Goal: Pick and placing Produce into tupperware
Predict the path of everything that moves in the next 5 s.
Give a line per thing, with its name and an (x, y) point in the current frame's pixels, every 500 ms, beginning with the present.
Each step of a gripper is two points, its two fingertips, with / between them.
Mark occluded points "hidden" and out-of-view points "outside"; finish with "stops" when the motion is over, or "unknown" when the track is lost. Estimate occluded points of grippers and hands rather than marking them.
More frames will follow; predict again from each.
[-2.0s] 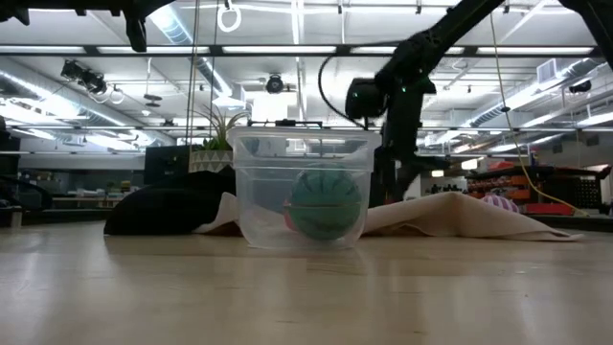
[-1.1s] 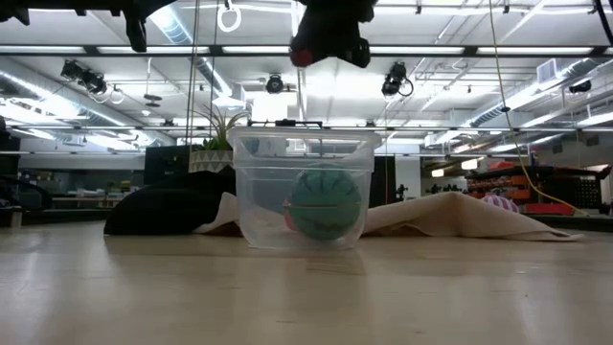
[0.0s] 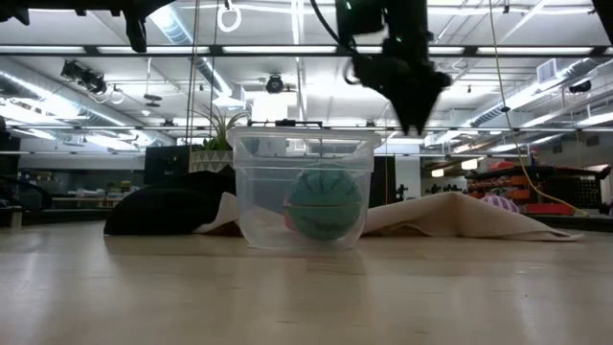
purple striped toy onion: (498, 215) (498, 215) (498, 215) (498, 215) (498, 215) (498, 215) (498, 215) (497, 208) (384, 63) (303, 27) (280, 71)
robot's right gripper: (409, 136)/(421, 135) (489, 141)/(503, 140) (521, 141)/(553, 149) (485, 174)/(513, 180) (450, 181)/(500, 194) (460, 212)/(522, 219) (467, 221)/(523, 225) (472, 222)/(511, 225) (371, 92)/(400, 118) outside/(280, 19) (266, 84)/(280, 111)

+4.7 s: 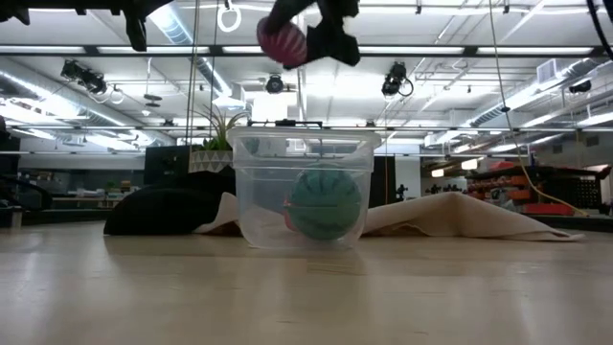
purple striped toy onion: (283, 41) (278, 91) (274, 140) (270, 190) stops
robot's right gripper: (269, 38)/(287, 70) (270, 114)/(280, 133) (293, 126)/(294, 145) (308, 105)/(324, 121) (405, 82)/(429, 84) (440, 97)/(467, 97) (439, 118)/(465, 116) (452, 154)/(482, 150) (478, 183)/(516, 184) (470, 184)/(505, 185) (465, 199)/(498, 200)

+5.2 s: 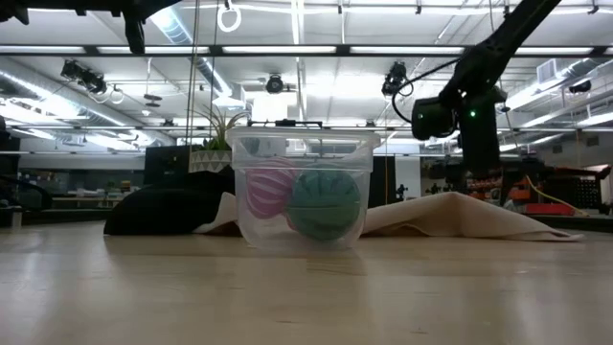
robot's right gripper: (472, 206)/(503, 207) (468, 215)/(496, 216) (467, 214)/(494, 218) (464, 211)/(489, 215) (460, 196)/(478, 198) (464, 206)/(483, 207) (462, 209)/(488, 210) (469, 212)/(494, 212) (475, 221)/(497, 219) stops

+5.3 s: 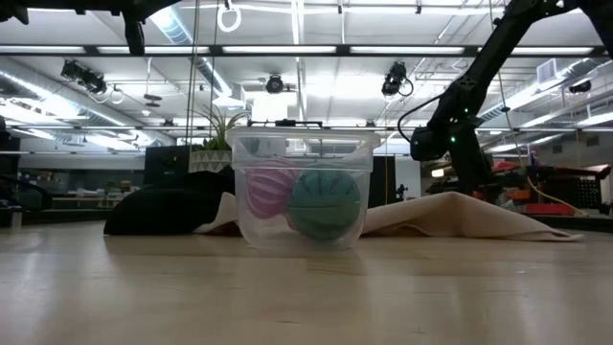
robot's right gripper: (482, 218)/(494, 218) (480, 217)/(489, 217) (466, 202)/(473, 202) (460, 208)/(467, 207) (512, 195)/(513, 195) (511, 228)/(516, 229) (489, 218)/(514, 221) (480, 218)/(502, 219) (489, 217)/(510, 216) (483, 213)/(500, 213) (484, 210)/(498, 209)

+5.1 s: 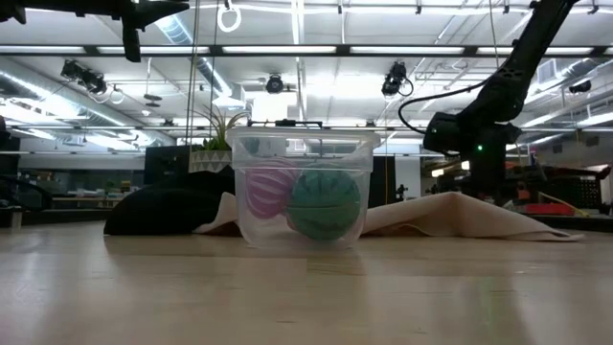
robot's right gripper: (483, 211)/(497, 210) (422, 164)/(425, 164) (451, 153)/(451, 153) (472, 187)/(472, 187) (469, 195)/(476, 193) (470, 200)/(478, 197) (471, 206)/(483, 200) (475, 215)/(487, 208) (479, 216)/(491, 209) (483, 218)/(494, 210) (485, 222)/(495, 213)

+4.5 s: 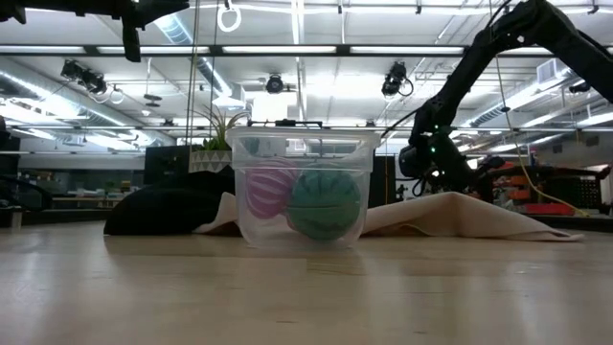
small dark fruit: hidden hidden hidden hidden (409, 142) (322, 41) (278, 0) (230, 6) (233, 36) (271, 89) (289, 122)
robot's left gripper: (189, 6)/(189, 2) (189, 6)/(189, 2) (189, 6)/(189, 2) (189, 6)/(189, 2) (189, 6)/(189, 2) (189, 5)/(189, 1) (188, 1)/outside outside outside outside outside
robot's right gripper: (483, 218)/(494, 210) (485, 222)/(495, 213) (487, 225)/(496, 218) (477, 219)/(485, 214) (407, 155)/(416, 156) (325, 32)/(333, 43) outside outside/(244, 13) (237, 29)/(242, 42) (276, 71)/(278, 78) (299, 122)/(298, 127)

